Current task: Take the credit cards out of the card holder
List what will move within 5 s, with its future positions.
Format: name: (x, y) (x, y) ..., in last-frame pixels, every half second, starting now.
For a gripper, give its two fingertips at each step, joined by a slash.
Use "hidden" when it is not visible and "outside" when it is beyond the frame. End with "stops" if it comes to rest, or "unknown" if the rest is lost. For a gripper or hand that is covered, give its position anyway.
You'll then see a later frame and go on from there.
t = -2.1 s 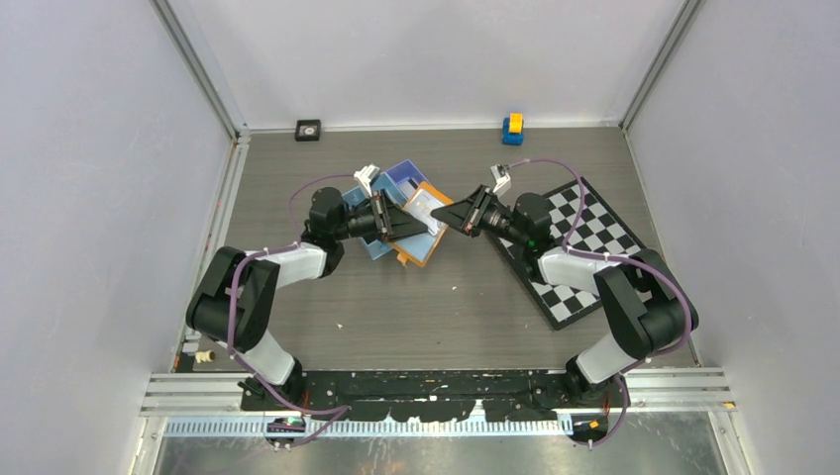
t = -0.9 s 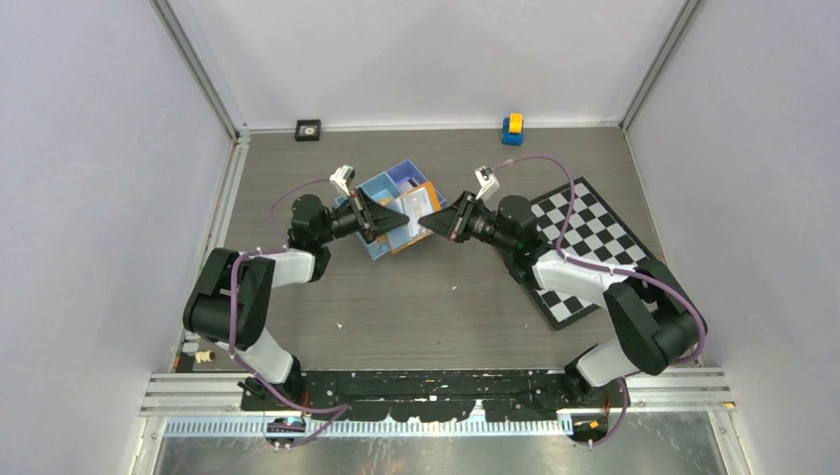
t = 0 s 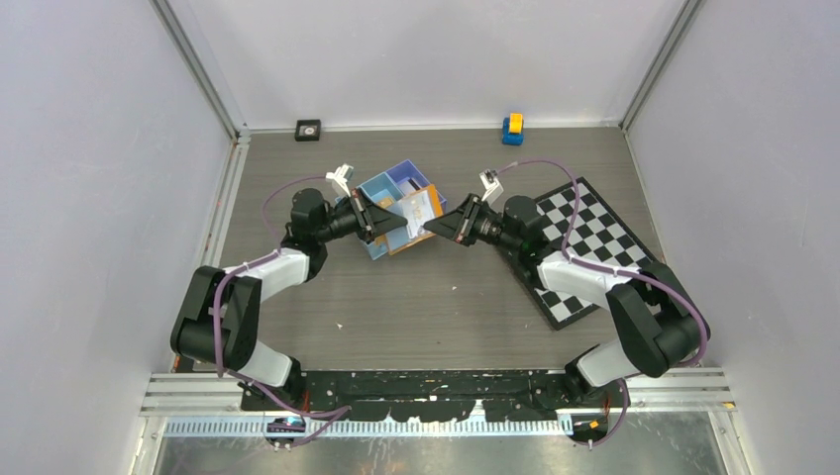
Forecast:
orange card holder: (412, 219) (419, 215) (422, 212) (423, 205) (424, 211) (435, 206) (439, 201) (430, 206) (424, 209) (424, 213) (430, 213)
white credit card: (419, 210) (426, 208) (428, 205) (428, 200) (429, 204) (441, 200) (446, 196) (437, 201) (430, 204) (430, 209) (429, 211)
robot's right gripper: (426, 224)/(427, 225) (435, 220)/(436, 220) (434, 217)/(435, 218) (434, 213)/(435, 214) (438, 216)/(439, 217) (442, 219)/(443, 219) (452, 209)/(453, 209) (443, 214)/(443, 215) (436, 217)/(437, 218) (443, 212)/(445, 214) (449, 214)/(449, 214)

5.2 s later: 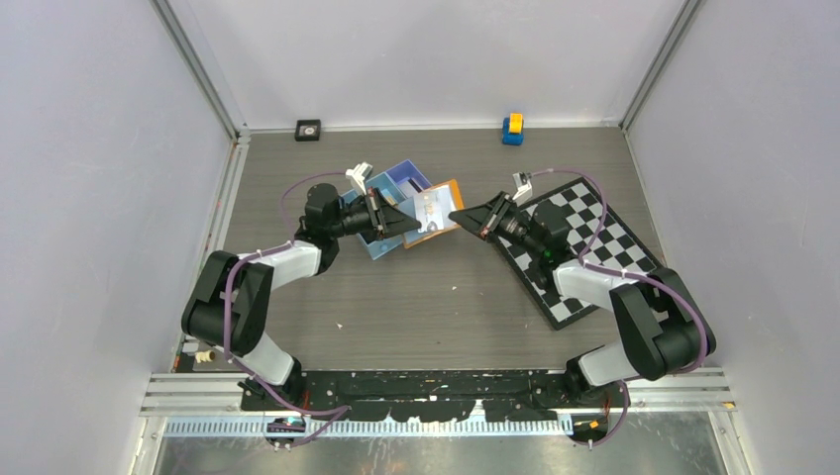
orange card holder: (432, 213) (457, 205) (495, 198) (502, 195) (483, 192) (464, 189) (452, 188) (442, 194) (439, 195) (431, 199) (429, 205)
white credit card: (429, 211) (423, 207) (414, 200) (412, 196) (413, 194) (415, 193) (415, 193) hidden hidden hidden hidden
robot's left gripper: (420, 224)/(420, 224) (416, 219)/(416, 219) (405, 212)/(405, 212) (409, 200)/(410, 200) (408, 195)/(415, 187) (404, 215)/(419, 205) (417, 205)/(421, 202) (415, 208)/(415, 201) (417, 206)/(417, 203) (408, 205)/(409, 205) (405, 210)/(405, 210)
robot's right gripper: (452, 214)/(452, 214) (474, 205)/(474, 206) (515, 204)/(515, 205) (523, 207)/(523, 207) (511, 206)/(512, 207) (484, 195)/(484, 195) (472, 194)/(472, 194) (464, 199)/(464, 199) (463, 200)/(463, 201) (467, 202)/(471, 205) (463, 212)/(466, 213)

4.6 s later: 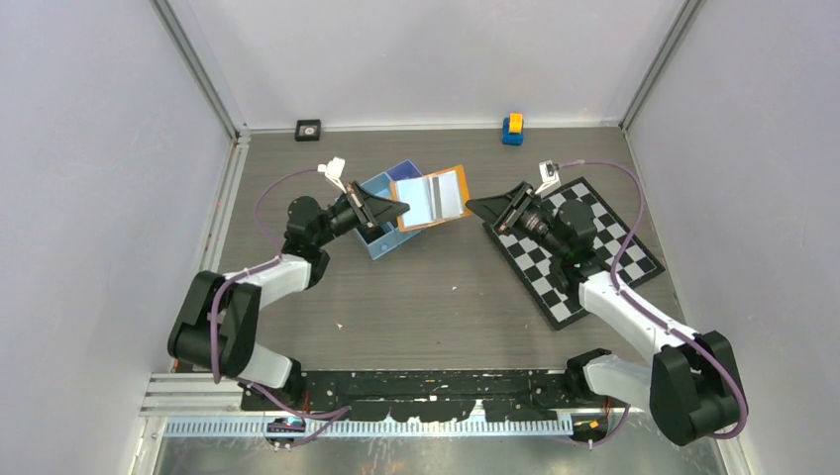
orange card holder: (430, 199) (428, 205) (423, 208) (423, 215) (428, 217) stops
robot's left gripper: (407, 205)/(407, 205) (405, 210)/(406, 210) (407, 213)/(407, 213) (408, 220)/(408, 220) (414, 219)/(414, 219) (415, 220)/(417, 220) (411, 223)/(423, 218) (409, 214)/(416, 212) stops
robot's right gripper: (468, 202)/(472, 204) (462, 212)/(465, 213) (449, 215)/(450, 215) (441, 225)/(446, 226) (429, 234)/(443, 234) (438, 236)/(439, 236) (439, 233)/(440, 233) (439, 232)/(441, 232) (438, 231)/(441, 230) (462, 214)/(476, 214) (440, 229)/(445, 229)

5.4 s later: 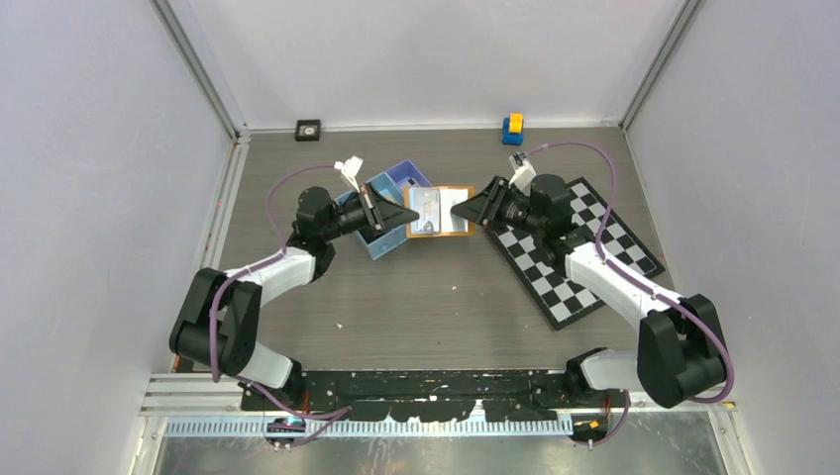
orange card holder: (440, 211) (443, 212) (445, 212) (446, 212) (442, 211) (427, 205) (407, 205) (383, 207) (359, 209) (351, 210) (376, 211)
silver credit card: (425, 210) (428, 211) (431, 211) (431, 211) (433, 211) (442, 211) (441, 206) (435, 198) (429, 190) (420, 196) (417, 196)
robot's left gripper: (418, 215)/(418, 214) (421, 215)/(421, 214) (423, 215)/(423, 215) (423, 214)/(424, 214) (420, 214)/(420, 214) (409, 210)/(409, 209) (384, 213)/(386, 212) (346, 212)/(348, 211) (336, 225)/(338, 224) (336, 223)/(338, 222) (356, 223)/(358, 222)
robot's right gripper: (452, 210)/(457, 212) (446, 208)/(450, 210) (441, 210)/(445, 212) (441, 208)/(441, 208) (443, 210)/(443, 210) (452, 208)/(452, 208) (450, 197)/(450, 197) (440, 190)/(440, 190) (435, 179)/(435, 179) (421, 194)/(425, 193) (433, 199)/(446, 198)

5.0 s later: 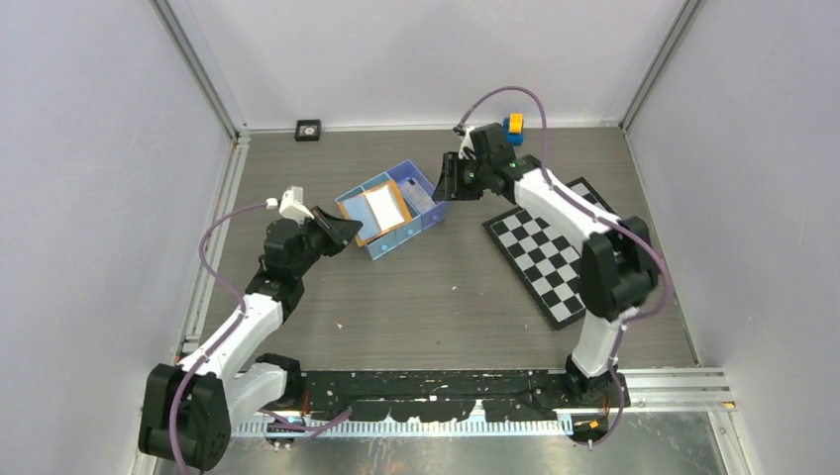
orange card holder: (375, 211) (408, 210) (416, 210) (411, 210) (418, 208) (420, 204) (419, 208) (419, 213) (427, 224) (439, 246) (441, 244)
robot's left gripper: (357, 223)/(358, 222) (386, 218)/(386, 217) (405, 217)/(405, 216) (408, 213)/(409, 213) (415, 212)/(415, 212) (413, 208)/(413, 208) (405, 206)/(405, 205) (405, 212)/(406, 211) (414, 223)/(415, 223) (397, 231)/(414, 229) (367, 227)/(398, 232)
robot's right gripper: (433, 199)/(447, 198) (450, 223)/(462, 224) (428, 220)/(440, 220) (420, 221)/(434, 220) (421, 212)/(434, 211) (429, 205)/(432, 205) (432, 208)/(434, 208) (430, 213)/(432, 213) (437, 226)/(440, 226) (449, 249)/(452, 250) (456, 227)/(477, 232)

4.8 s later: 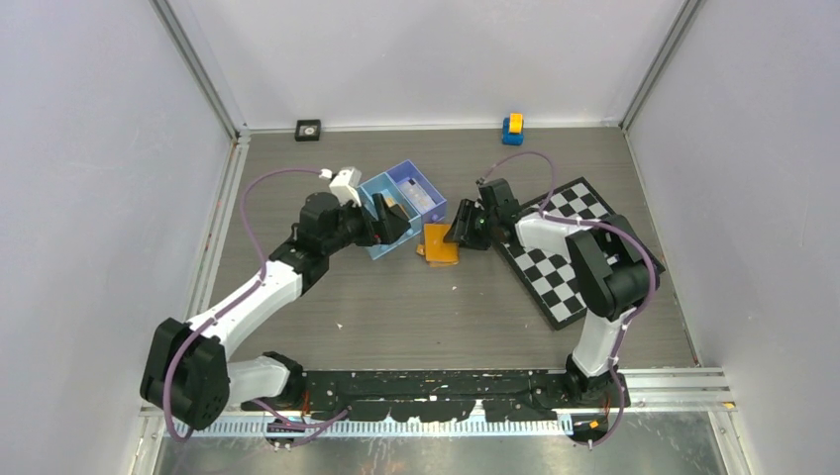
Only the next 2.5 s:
robot's left gripper: (381, 223)/(408, 223) (350, 220)/(385, 227) (322, 221)/(361, 227) (302, 236)/(342, 238) (292, 243)/(330, 243) (288, 234)/(324, 234)
robot's right gripper: (446, 240)/(460, 244) (478, 211)/(501, 215) (517, 223)/(546, 225) (549, 235)/(577, 240) (558, 223)/(590, 233) (559, 223)/(590, 233)

